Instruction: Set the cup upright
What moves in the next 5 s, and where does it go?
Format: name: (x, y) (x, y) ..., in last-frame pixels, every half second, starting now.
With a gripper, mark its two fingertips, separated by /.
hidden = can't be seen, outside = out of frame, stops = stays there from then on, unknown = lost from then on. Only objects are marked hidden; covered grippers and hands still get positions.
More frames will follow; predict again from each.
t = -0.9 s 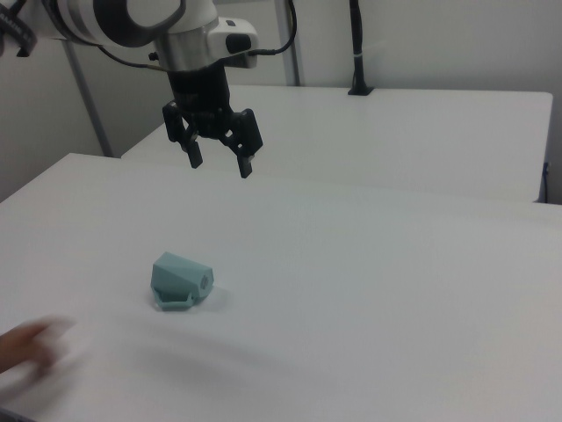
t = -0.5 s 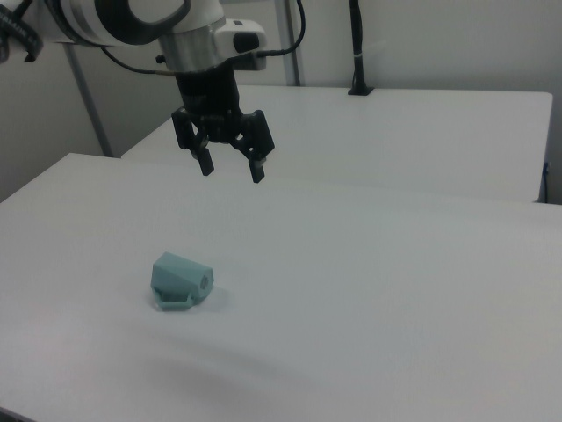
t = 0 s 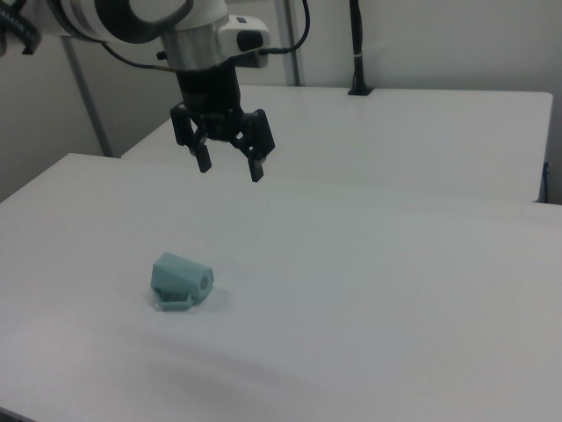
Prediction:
gripper: (257, 176)/(209, 168) (235, 173)/(191, 164) (192, 171)/(154, 176) (166, 193)/(136, 206) (146, 214)/(124, 233) (147, 227)/(133, 248) (158, 241)/(145, 263) (166, 246)/(154, 269) (173, 258)/(163, 279) (174, 260)/(169, 272) (174, 260)/(172, 264)

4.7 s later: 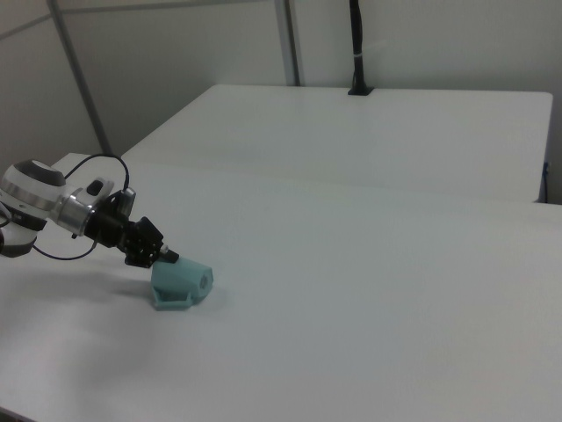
teal mug: (181, 280) (179, 265) (178, 249) (177, 234) (188, 224) (200, 214) (211, 221) (222, 239) (219, 251) (215, 263) (214, 265)
gripper: (174, 259)/(172, 265) (174, 260)/(172, 264) (177, 249)/(176, 252) (178, 215)/(177, 216) (184, 205)/(183, 205) (205, 194)/(204, 194) (238, 216)/(237, 215) (241, 233)/(239, 232) (237, 249)/(235, 248) (233, 260)/(231, 259) (242, 264)/(220, 252)

